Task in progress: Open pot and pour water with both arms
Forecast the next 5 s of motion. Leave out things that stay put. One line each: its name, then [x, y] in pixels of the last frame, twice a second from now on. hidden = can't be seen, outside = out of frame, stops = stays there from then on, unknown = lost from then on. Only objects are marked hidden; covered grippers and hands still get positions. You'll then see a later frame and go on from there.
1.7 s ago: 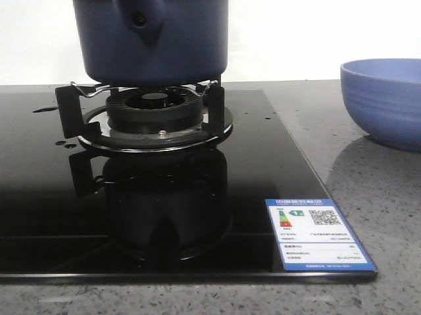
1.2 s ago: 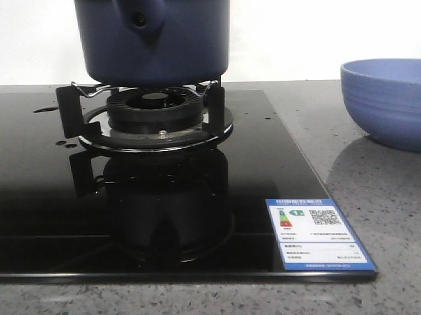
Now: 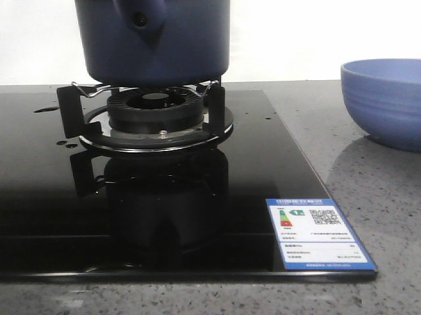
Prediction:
light blue bowl: [389, 103] [389, 103] [389, 103] [389, 103] [389, 103] [389, 103] [389, 103] [383, 80] hidden hidden hidden

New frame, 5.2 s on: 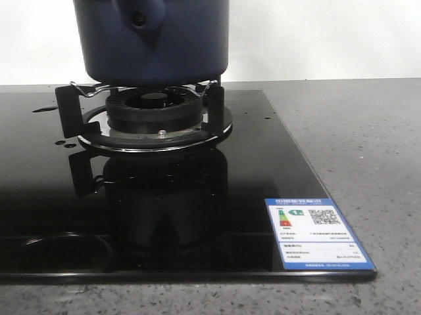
light blue bowl: hidden hidden hidden hidden hidden hidden [358, 13] [374, 60] [386, 97] stops

